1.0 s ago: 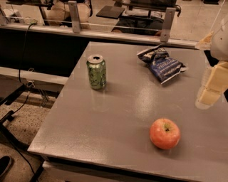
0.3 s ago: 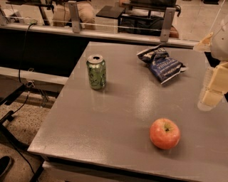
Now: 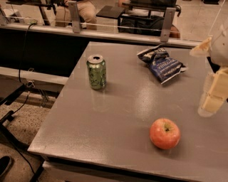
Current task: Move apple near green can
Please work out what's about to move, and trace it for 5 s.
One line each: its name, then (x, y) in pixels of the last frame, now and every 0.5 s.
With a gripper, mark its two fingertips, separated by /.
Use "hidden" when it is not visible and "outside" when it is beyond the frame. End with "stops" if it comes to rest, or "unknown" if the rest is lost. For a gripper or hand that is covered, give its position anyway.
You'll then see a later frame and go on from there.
red apple: (165, 134) (165, 134) (165, 134) (165, 134) (165, 134) (164, 131) (162, 122) (155, 111) (137, 97) (125, 93) (119, 90)
robot gripper: (191, 53)/(203, 114) (182, 73)/(199, 137) (175, 86)/(194, 155) (164, 97)/(184, 166) (157, 104)/(175, 168) (155, 105)/(169, 160) (155, 102)/(163, 144) (149, 96)/(152, 128) (134, 85)/(134, 112) (122, 82)/(121, 107) (118, 80)/(115, 104)

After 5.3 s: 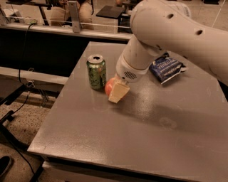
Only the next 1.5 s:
robot gripper: (115, 78)/(111, 101) (116, 75)/(111, 104) (117, 73)/(110, 107) (117, 71)/(110, 109)

